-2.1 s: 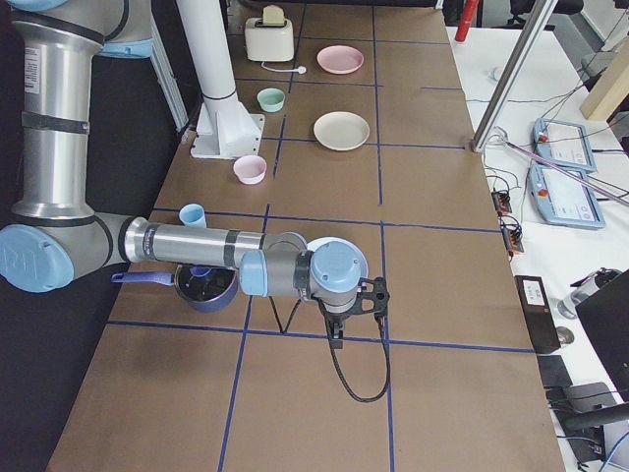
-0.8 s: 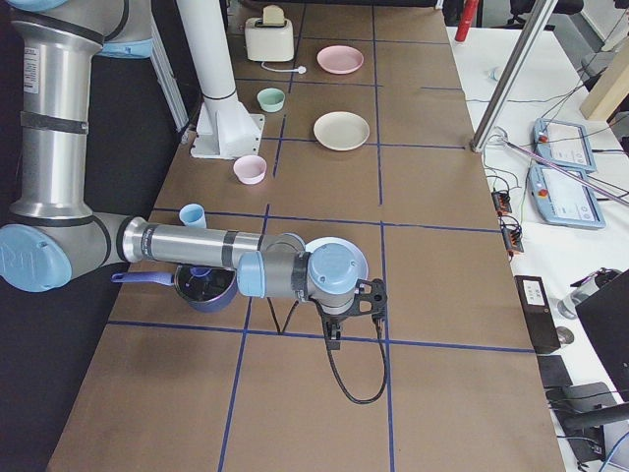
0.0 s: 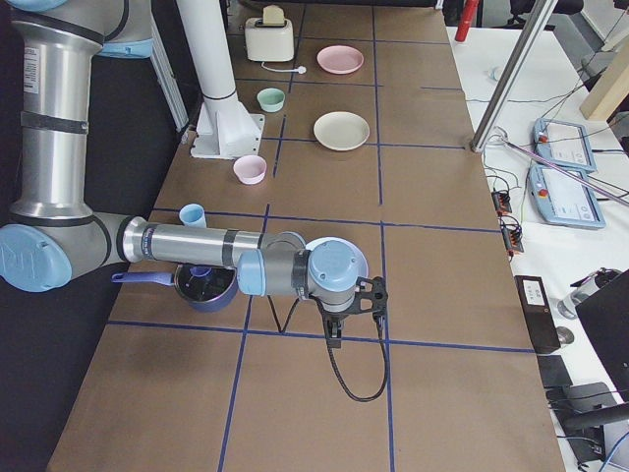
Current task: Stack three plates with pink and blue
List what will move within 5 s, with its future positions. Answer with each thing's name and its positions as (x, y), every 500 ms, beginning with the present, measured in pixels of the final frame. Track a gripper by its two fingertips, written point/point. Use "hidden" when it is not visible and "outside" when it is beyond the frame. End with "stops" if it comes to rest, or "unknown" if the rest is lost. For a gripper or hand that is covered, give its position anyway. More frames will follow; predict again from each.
pink plate: (340, 59) (340, 59) (340, 59) (340, 59) (340, 59) (340, 58) (342, 55) (345, 51) (350, 51) (359, 65) (358, 83)
robot's left gripper: outside (351, 3)/(350, 11) (343, 23)/(343, 29) (339, 37)/(339, 44) (336, 44)/(337, 51) (335, 48)/(336, 52) (334, 51)/(334, 51) (334, 44)/(334, 45) (347, 38)/(347, 38) (358, 46)/(358, 46) (345, 79)/(346, 79)
robot's right gripper: (336, 301)/(335, 338) (337, 300)/(336, 336) (338, 299)/(338, 335) (339, 299)/(339, 335) (339, 299)/(339, 335) (339, 299)/(339, 335) (340, 298)/(340, 334) (343, 296)/(343, 332) (348, 290)/(350, 325) (348, 287)/(347, 322) (352, 277)/(348, 311)

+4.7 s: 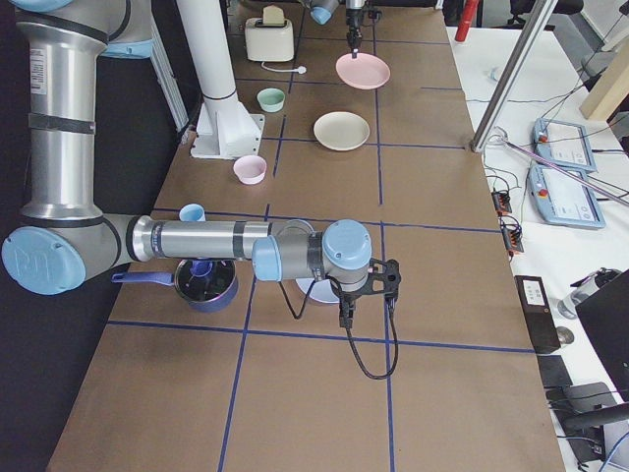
pink plate: (363, 71) (354, 93) (345, 116) (340, 128) stops
light blue plate: (331, 269) (331, 269) (331, 269) (331, 269) (331, 269) (331, 269) (331, 269) (331, 269) (335, 260) (349, 221) (352, 188)
robot's left gripper: (353, 60)/(353, 60) (339, 94)/(340, 94) (328, 108)/(329, 109) (325, 105)/(328, 108) (325, 84)/(333, 90) (326, 73)/(335, 79) (327, 70)/(336, 75) (327, 66)/(335, 71) (328, 63)/(336, 69) (336, 46)/(338, 55) (348, 27)/(346, 38)
robot's right gripper: (350, 283)/(347, 318) (352, 274)/(348, 308) (351, 273)/(348, 306) (350, 270)/(347, 303) (344, 277)/(340, 307) (337, 289)/(333, 318) (331, 289)/(327, 316) (329, 297)/(328, 307) (331, 290)/(331, 292) (342, 250)/(342, 252) (365, 206)/(364, 208)

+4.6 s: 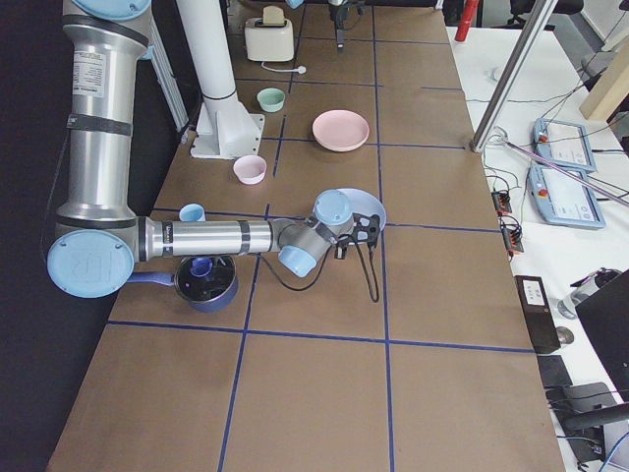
light blue plate: (352, 213) (352, 182) (352, 151) (353, 120) (349, 121) (345, 124) (342, 127) stops
robot's left gripper: (338, 42)/(339, 52) (350, 25)/(348, 35) (359, 13)/(356, 23) (362, 7)/(358, 17) (362, 5)/(359, 15) (362, 5)/(359, 14) (362, 2)/(359, 10) outside/(357, 1) outside/(350, 1) stops
robot's right gripper: (346, 243)/(345, 244) (367, 198)/(366, 199) (360, 153)/(360, 155) (343, 135)/(342, 136) (336, 137)/(336, 138) (342, 129)/(339, 140) (364, 133)/(358, 154) (372, 180)/(375, 204) (367, 233)/(374, 261) (352, 291)/(360, 324) (331, 306)/(336, 342)

